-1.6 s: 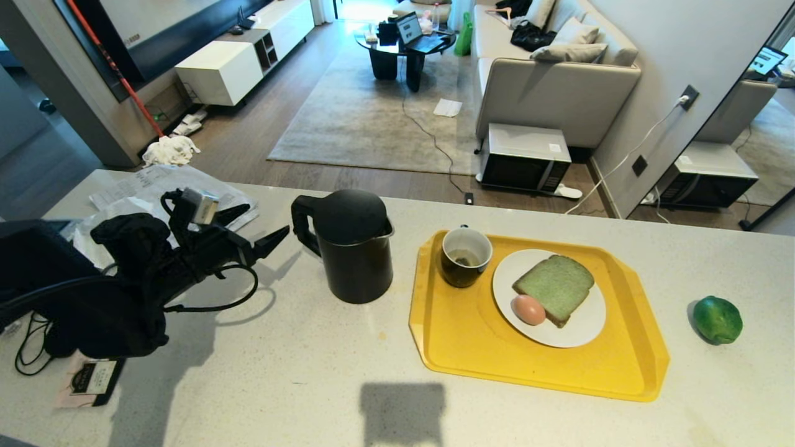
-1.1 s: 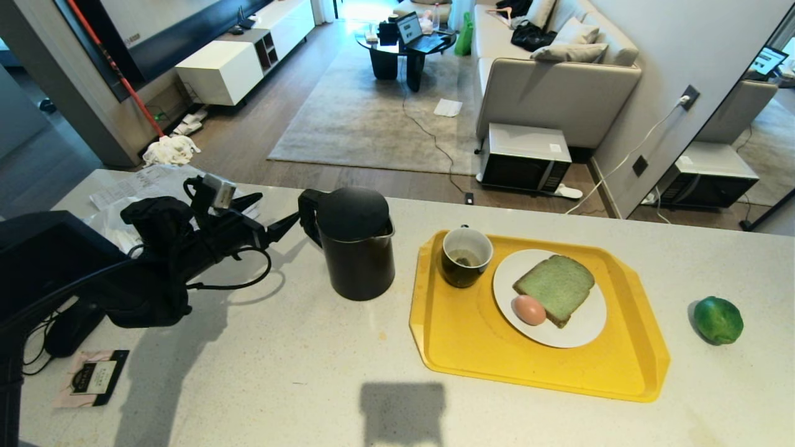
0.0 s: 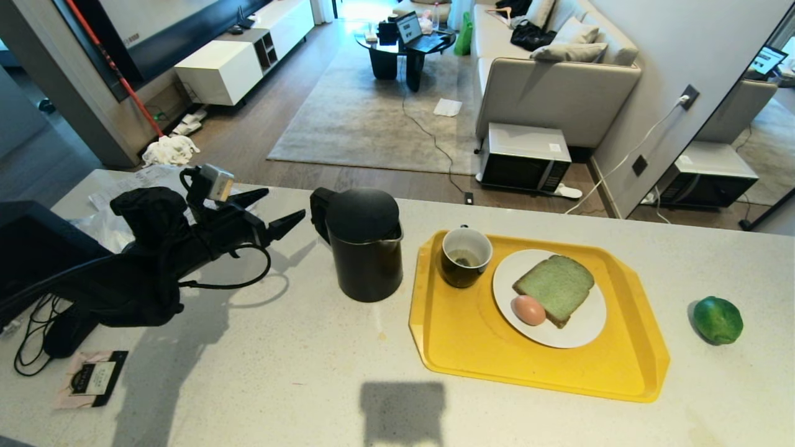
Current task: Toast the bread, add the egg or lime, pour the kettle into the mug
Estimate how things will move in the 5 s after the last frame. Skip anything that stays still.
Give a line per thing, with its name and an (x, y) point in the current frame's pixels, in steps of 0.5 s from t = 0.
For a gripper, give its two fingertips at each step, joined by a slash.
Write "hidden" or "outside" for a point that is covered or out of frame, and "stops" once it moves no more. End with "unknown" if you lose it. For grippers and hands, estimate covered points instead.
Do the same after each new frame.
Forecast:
robot's left gripper: (264, 194)/(300, 213) (242, 212)/(280, 230) (242, 227)/(281, 257) (223, 227)/(267, 252) (198, 219)/(246, 237) (223, 206)/(267, 222) (236, 209)/(279, 226) (232, 204)/(277, 220) (251, 196)/(296, 214) (272, 191)/(317, 212) (280, 195)/(324, 216)

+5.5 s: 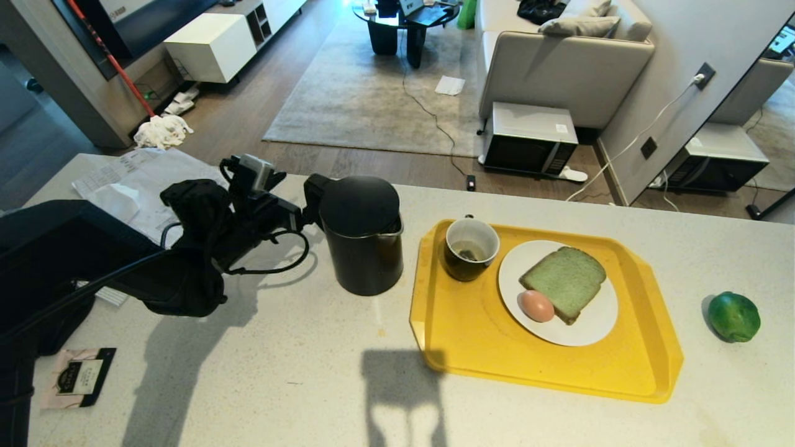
black electric kettle: (359, 232) (359, 232) (363, 232) (366, 233) (368, 233) (366, 230) (364, 226) (356, 198) (344, 145) (339, 109) (323, 103)
robot's left gripper: (282, 178)/(325, 197) (296, 174)/(337, 194) (305, 171)/(346, 191) (310, 174)/(350, 195) (312, 174)/(351, 194) (327, 180)/(342, 188) (328, 179)/(337, 183) (314, 152)/(324, 155) (297, 101)/(310, 104) (283, 68)/(298, 71) (262, 50)/(279, 53)

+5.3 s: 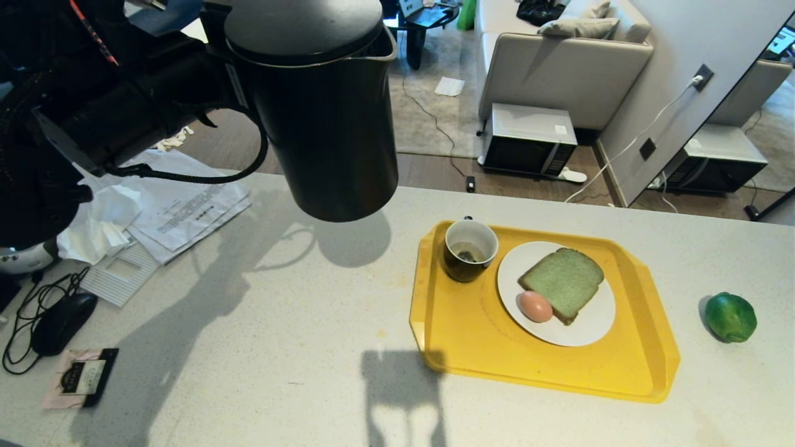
black electric kettle: (313, 99) (310, 99) (306, 101) (305, 100) (298, 105) (294, 114) (310, 124) (323, 125) (345, 141) (377, 160) (392, 164)
robot's left gripper: (257, 49)/(273, 52) (253, 51)/(269, 55) (250, 53)/(266, 57) (252, 53)/(268, 58) (247, 48)/(263, 52) (239, 67)/(254, 72) (254, 77)/(269, 83) (262, 77)/(278, 83) (289, 78)/(302, 86) (332, 111)/(344, 120) (348, 82)/(362, 92)

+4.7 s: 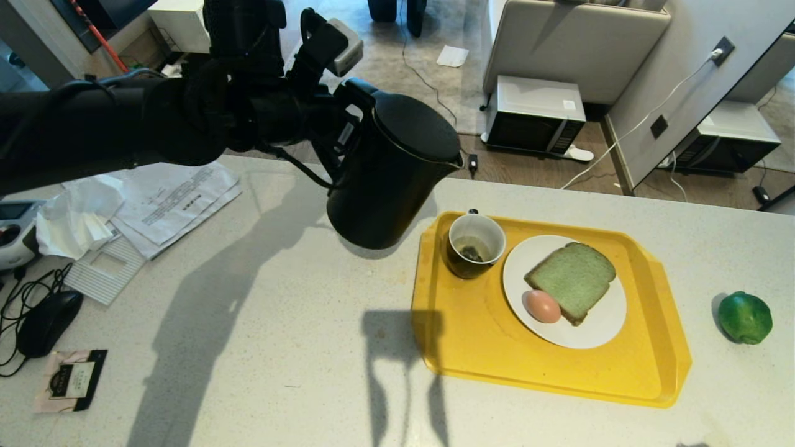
black electric kettle: (388, 165) (394, 163) (400, 161) (407, 162) (415, 178) (412, 190) (405, 193) (399, 190) (399, 189) (402, 185) (407, 185)
robot's left gripper: (341, 105)/(353, 115) (354, 76)/(367, 87) (359, 75)/(372, 89) (370, 87)/(381, 102) (385, 102)/(395, 117) (388, 113)/(396, 129) (383, 120)/(390, 135) (378, 117)/(385, 132) (379, 116)/(385, 131) (381, 112)/(387, 127) (384, 110)/(391, 126)

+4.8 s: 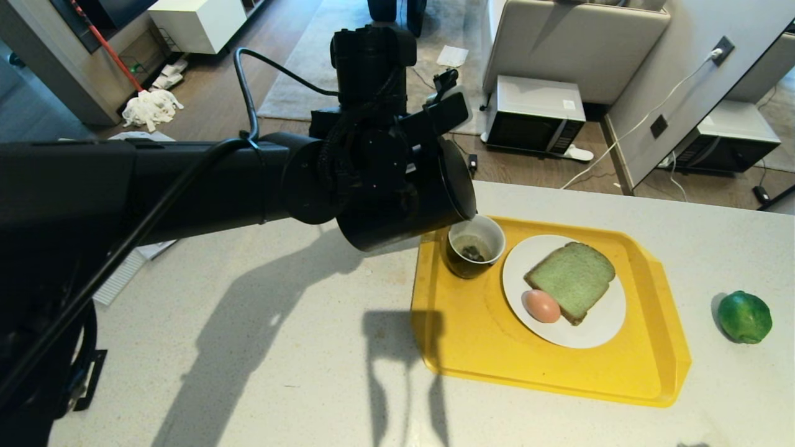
black electric kettle: (405, 186) (410, 183) (410, 174) (414, 173) (418, 172) (421, 172) (422, 171) (414, 161) (383, 130) (349, 111) (297, 142)
robot's left gripper: (383, 112)/(390, 128) (388, 108)/(395, 124) (388, 95)/(395, 112) (390, 87)/(397, 105) (396, 86)/(403, 104) (400, 88)/(407, 106) (402, 89)/(409, 107) (397, 81)/(405, 100) (355, 41)/(368, 61) (266, 9)/(288, 26) (210, 77)/(232, 88)

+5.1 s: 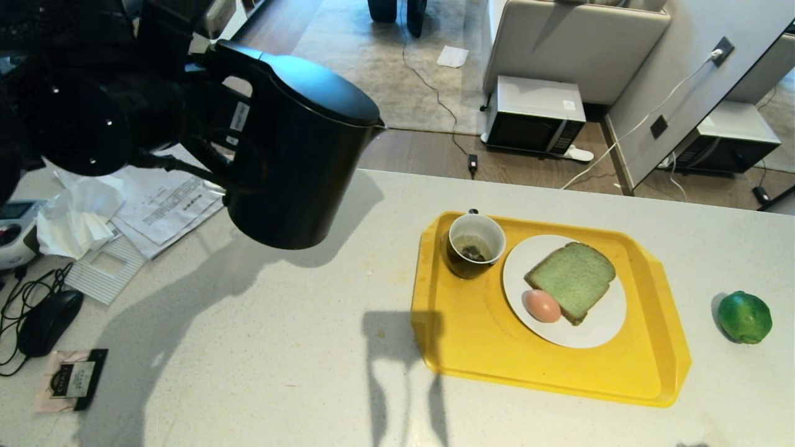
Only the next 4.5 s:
black electric kettle: (291, 147) (292, 142) (325, 156) (360, 172) (371, 186) (361, 200) (352, 214) (348, 221) (347, 222) (354, 222)
robot's left gripper: (209, 85)/(231, 95) (206, 99)/(226, 104) (257, 113)/(273, 115) (302, 133)/(317, 134) (307, 167)/(322, 169) (296, 190)/(310, 191) (284, 196)/(298, 196) (281, 205)/(295, 206) (264, 212)/(307, 216) (259, 222)/(316, 230)

